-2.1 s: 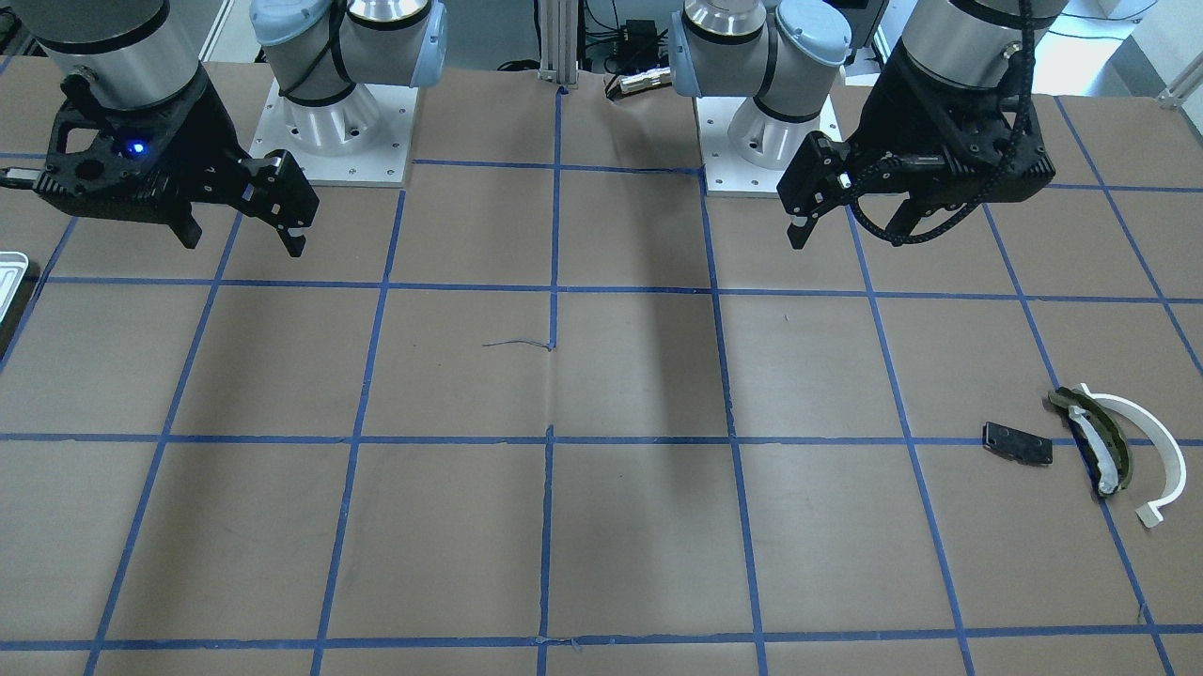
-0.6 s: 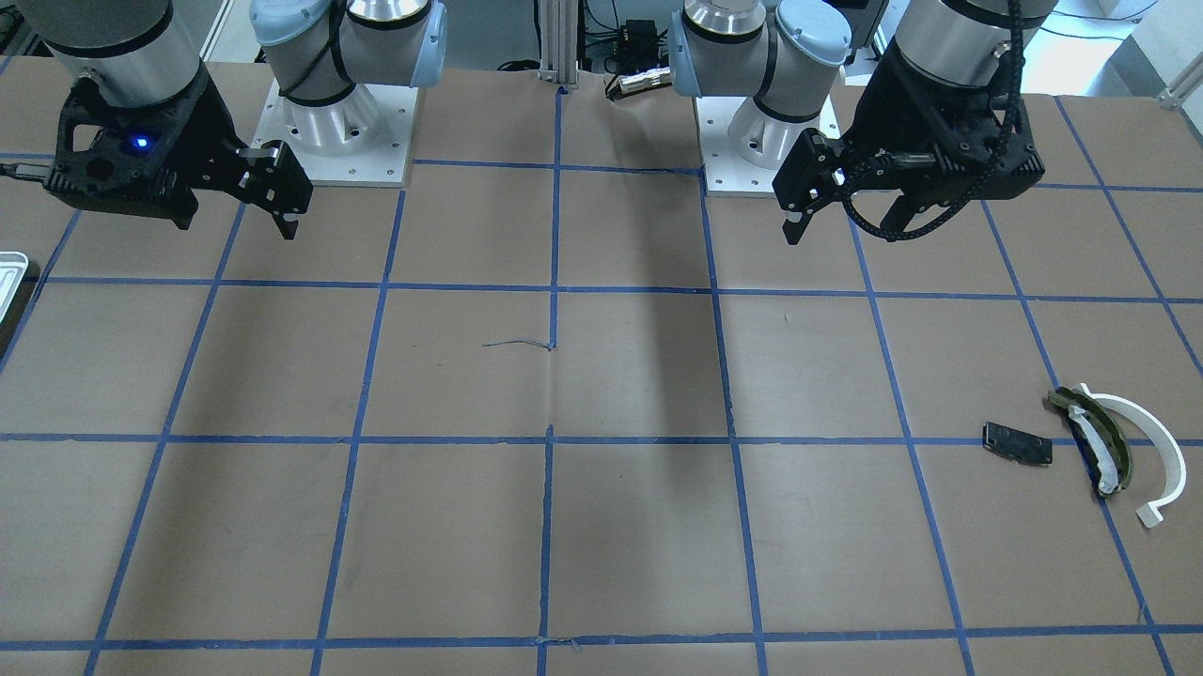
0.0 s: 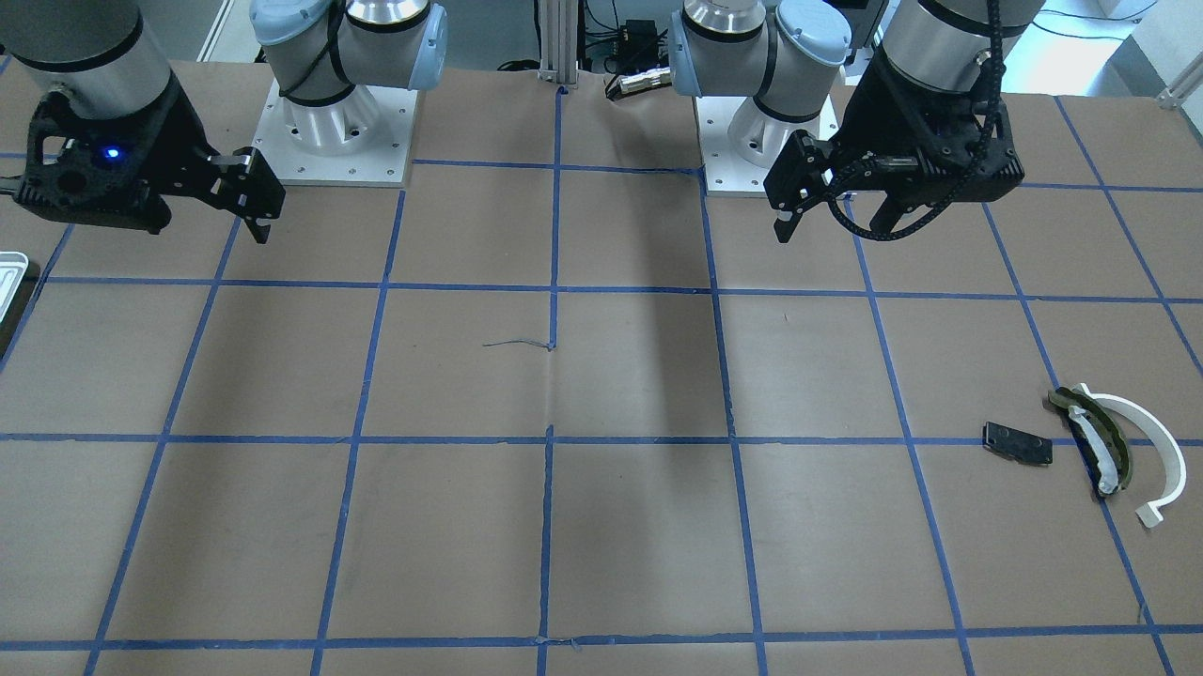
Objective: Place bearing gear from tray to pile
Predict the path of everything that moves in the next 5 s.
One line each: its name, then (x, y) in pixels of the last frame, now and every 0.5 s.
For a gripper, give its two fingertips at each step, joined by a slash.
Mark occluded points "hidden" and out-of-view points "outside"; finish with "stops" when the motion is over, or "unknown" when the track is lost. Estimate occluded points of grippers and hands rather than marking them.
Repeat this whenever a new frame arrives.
robot's right gripper: (255, 236)/(157, 226) (43, 240)/outside outside outside outside outside outside outside outside (34, 345)/(21, 347) (246, 354)/(235, 354)

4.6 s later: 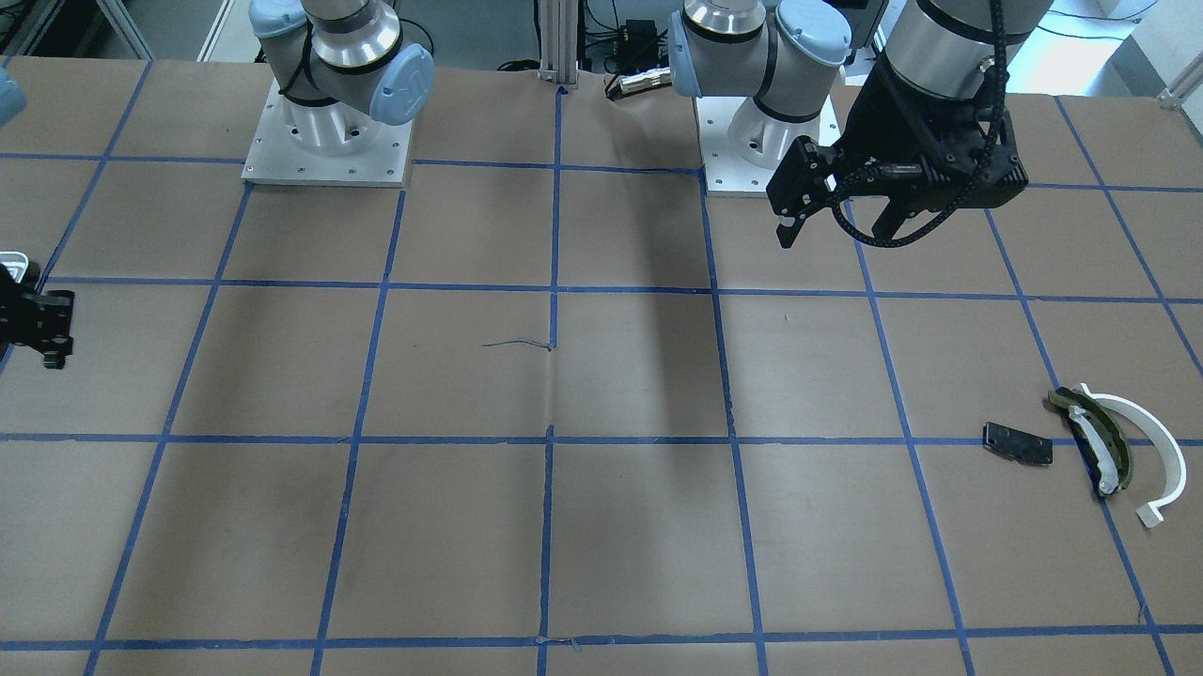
robot's left gripper: (872, 240)/(785, 243) (872, 240)/(785, 242) (872, 239)/(785, 241) (872, 238)/(785, 240) (867, 238)/(780, 239) (858, 254)/(772, 255) (756, 348)/(673, 346) (609, 396)/(534, 395) (579, 390)/(511, 390) (582, 408)/(516, 409) (569, 407)/(512, 407)
robot's right gripper: (63, 348)/(52, 349) (286, 354)/(275, 354) (489, 361)/(479, 361) (549, 374)/(540, 374) (559, 383)/(536, 383) (477, 377)/(407, 378) (234, 356)/(147, 364) (20, 336)/outside outside outside outside

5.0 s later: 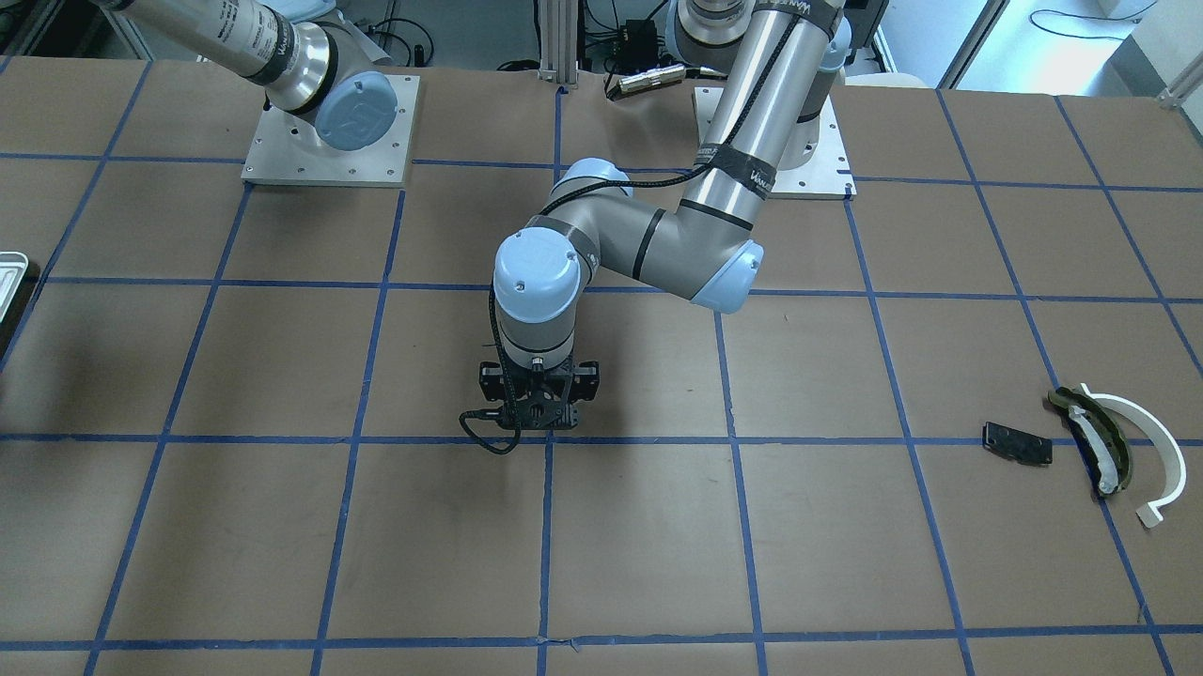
robot's left gripper: (569, 407)/(512, 407) (560, 409)/(523, 409) (551, 415)/(541, 415) (680, 434)/(669, 435) (923, 399)/(912, 399) (1012, 386)/(1002, 385) (1006, 388)/(997, 386) (1027, 393)/(990, 388) (1056, 393)/(998, 384) (995, 393)/(931, 387) (889, 385)/(821, 383)
robot's right gripper: outside outside outside outside outside (70, 327)/(46, 326) (315, 331)/(293, 328) (496, 376)/(477, 374) (554, 396)/(537, 395) (569, 398)/(532, 397) (491, 372)/(413, 371)

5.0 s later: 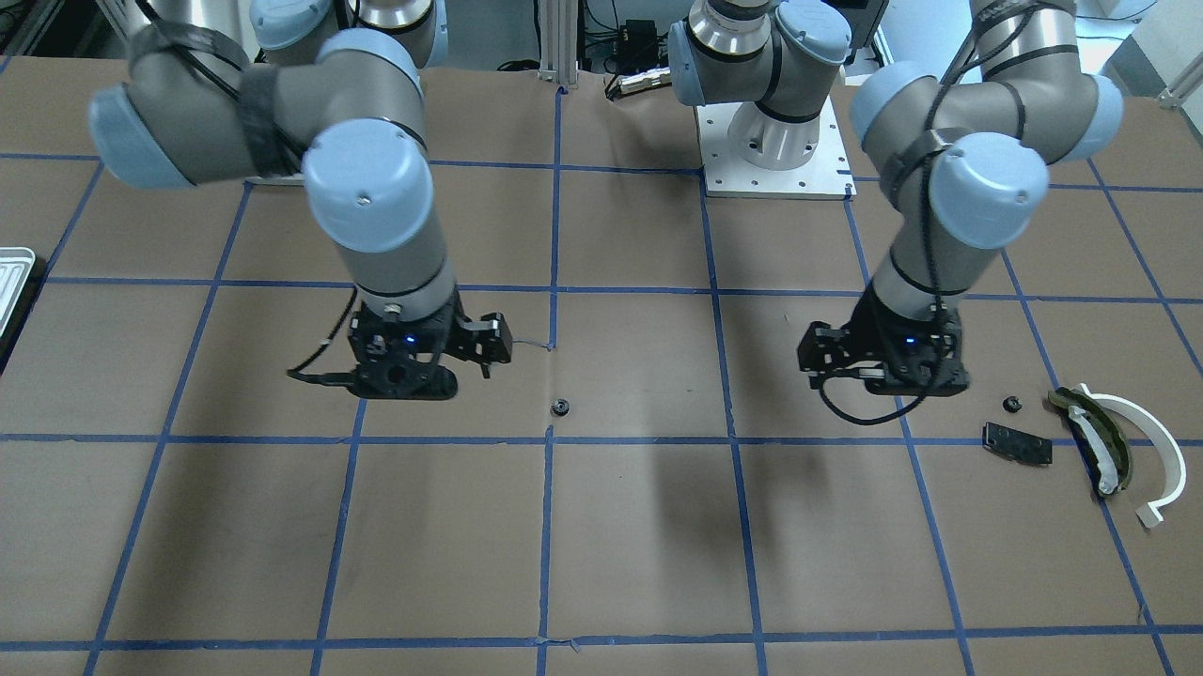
robot's left gripper: (889, 385)/(821, 383) (707, 368)/(644, 370) (595, 384)/(534, 383) (583, 407)/(535, 406) (577, 396)/(545, 397) (560, 406)/(552, 406) (559, 409)/(554, 409) (557, 412)/(552, 412) (576, 411)/(529, 412) (578, 412)/(525, 413) (564, 413)/(547, 413)
robot's right gripper: (491, 372)/(413, 371) (381, 283)/(289, 280) (339, 230)/(241, 223) (343, 226)/(245, 219) (343, 238)/(244, 233) stops

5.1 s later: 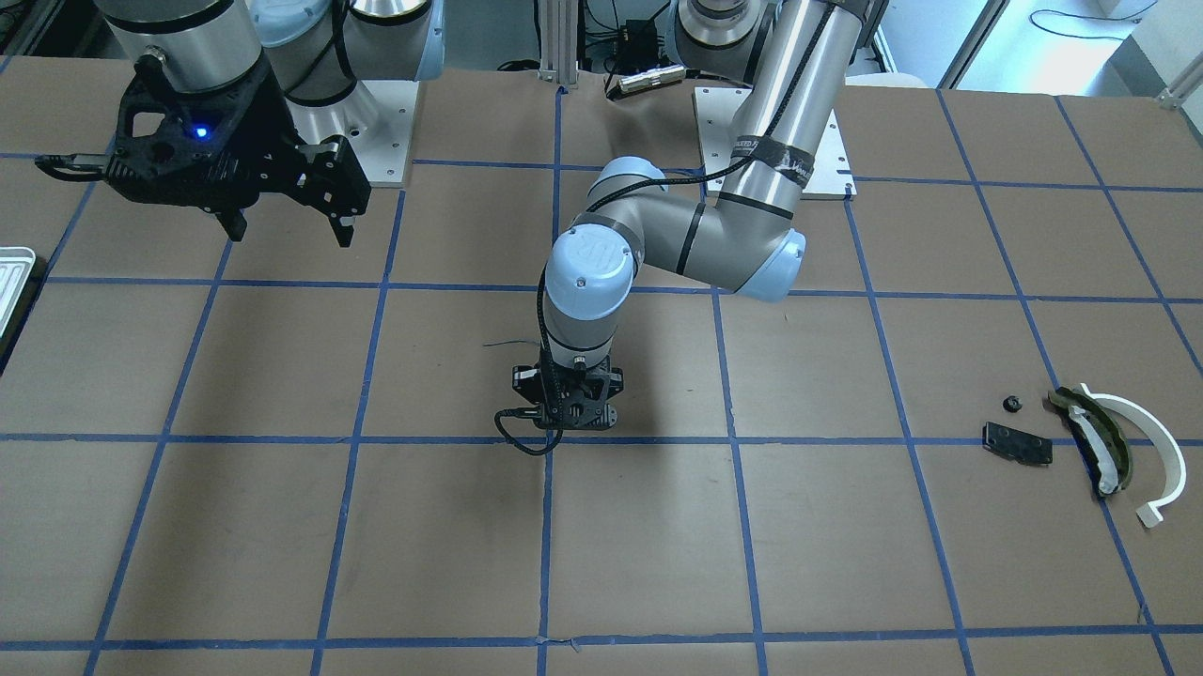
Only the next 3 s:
robot's left gripper: (573, 412)/(556, 412) (748, 423)/(730, 424) (976, 400)/(958, 399) (1002, 391)/(986, 389) (1020, 406)/(985, 403) (1036, 370)/(965, 369) (915, 301)/(830, 308)

